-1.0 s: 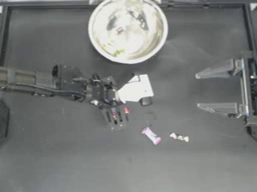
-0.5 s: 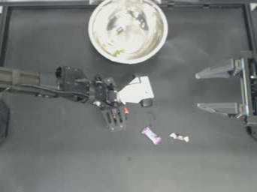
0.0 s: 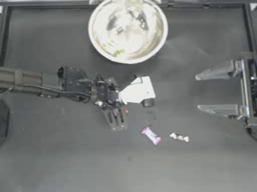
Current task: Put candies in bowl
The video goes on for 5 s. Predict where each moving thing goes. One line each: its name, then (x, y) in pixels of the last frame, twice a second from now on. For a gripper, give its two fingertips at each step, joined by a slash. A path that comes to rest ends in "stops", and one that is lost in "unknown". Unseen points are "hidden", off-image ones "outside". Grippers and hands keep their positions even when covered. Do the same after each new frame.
red and white wrapped candy: (120, 112) hidden hidden (124, 49) (125, 26) (129, 33) (131, 38) stops
left gripper: (122, 118)/(118, 102) (121, 110)/(119, 104) (124, 80)/(122, 73) (126, 52)/(124, 45) (127, 29)/(124, 22) (130, 30)/(125, 16) (122, 31)/(119, 14) (104, 55)/(102, 37) (84, 87)/(83, 69) (69, 97)/(69, 81) (54, 108)/(55, 92)
right gripper: (197, 107)/(196, 78) (197, 107)/(196, 78) (197, 108)/(196, 78) (197, 108)/(195, 79) (197, 108)/(195, 79) (197, 108)/(195, 79) (197, 108)/(195, 79) (198, 108)/(196, 79) (199, 108)/(197, 80) (196, 117)/(195, 91) (194, 127)/(192, 102)

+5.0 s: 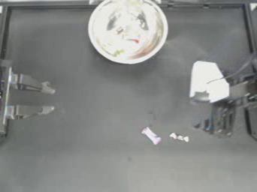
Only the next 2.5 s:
right gripper: (194, 127)/(192, 102) (186, 135)/(184, 113) (177, 144)/(178, 123) (175, 146)/(176, 127) (173, 147)/(175, 129) (177, 139)/(178, 132)

